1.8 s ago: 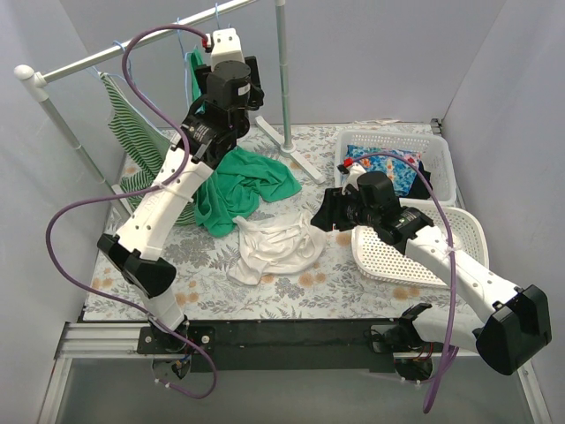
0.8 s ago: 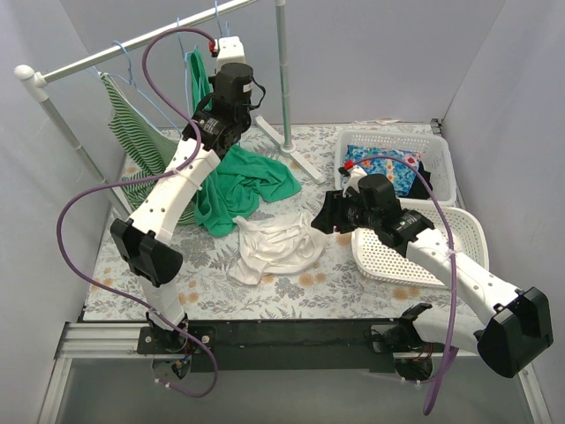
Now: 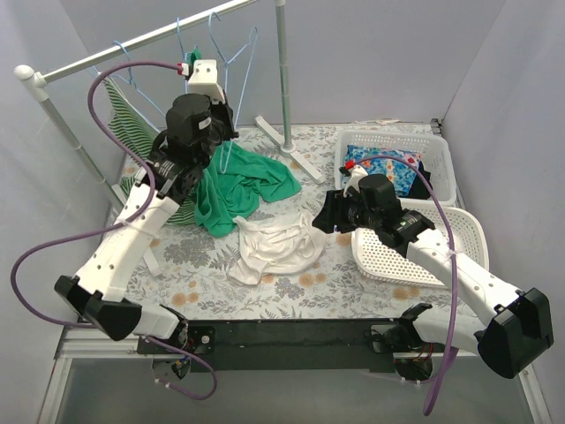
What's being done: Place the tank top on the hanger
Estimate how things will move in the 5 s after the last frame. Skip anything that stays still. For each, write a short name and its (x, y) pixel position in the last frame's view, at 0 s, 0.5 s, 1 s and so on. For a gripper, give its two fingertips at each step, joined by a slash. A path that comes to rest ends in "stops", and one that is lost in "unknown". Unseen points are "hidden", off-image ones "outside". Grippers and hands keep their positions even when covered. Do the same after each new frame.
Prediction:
light blue wire hanger: (235, 87) (251, 149) (249, 204) (251, 219) (252, 221) (251, 225) (254, 231) (262, 234) (275, 232) (280, 229) (277, 226)
robot's left gripper: (229, 110)/(231, 110) (232, 178)/(234, 179) (231, 235)/(232, 236) (235, 239)/(237, 240) (236, 242)/(237, 243) (234, 243)/(236, 244) (241, 247)/(242, 247) (251, 244)/(252, 245) (275, 243)/(276, 244) (276, 235)/(277, 236) (275, 234)/(276, 234)
robot's right gripper: (313, 222)/(327, 219) (313, 244)/(324, 240) (312, 252)/(317, 252) (313, 248)/(318, 248) (316, 225)/(316, 225) (320, 214)/(320, 214) (321, 212)/(321, 212) (317, 209)/(317, 209) (316, 206)/(316, 206) (315, 204)/(324, 202) (309, 197)/(323, 191)

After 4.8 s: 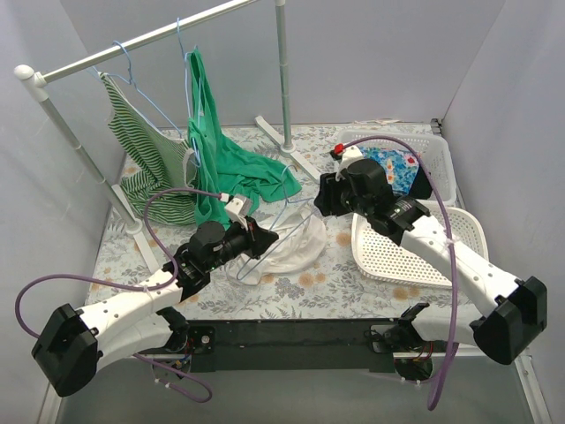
light blue wire hanger: (278, 226) (276, 225) (291, 224) (300, 223) (309, 227) (314, 229) (315, 230) (318, 226) (321, 221) (318, 222) (312, 211)
robot's left gripper: (277, 234)/(278, 235) (275, 235)/(276, 235) (285, 235)/(286, 235) (288, 229)/(290, 230) (265, 219)/(272, 218) (248, 248)/(257, 246) (253, 254)/(261, 253) (254, 244)/(255, 244) (247, 259)/(249, 259) (250, 252)/(251, 251) (264, 228)/(266, 228)
robot's right gripper: (315, 201)/(329, 197) (306, 199)/(321, 192) (290, 195)/(307, 183) (293, 191)/(293, 191) (300, 197)/(300, 197) (305, 200)/(305, 200) (306, 199)/(306, 199) (318, 194)/(318, 194) (318, 188)/(318, 188) (315, 195)/(315, 195) (302, 164)/(302, 164)

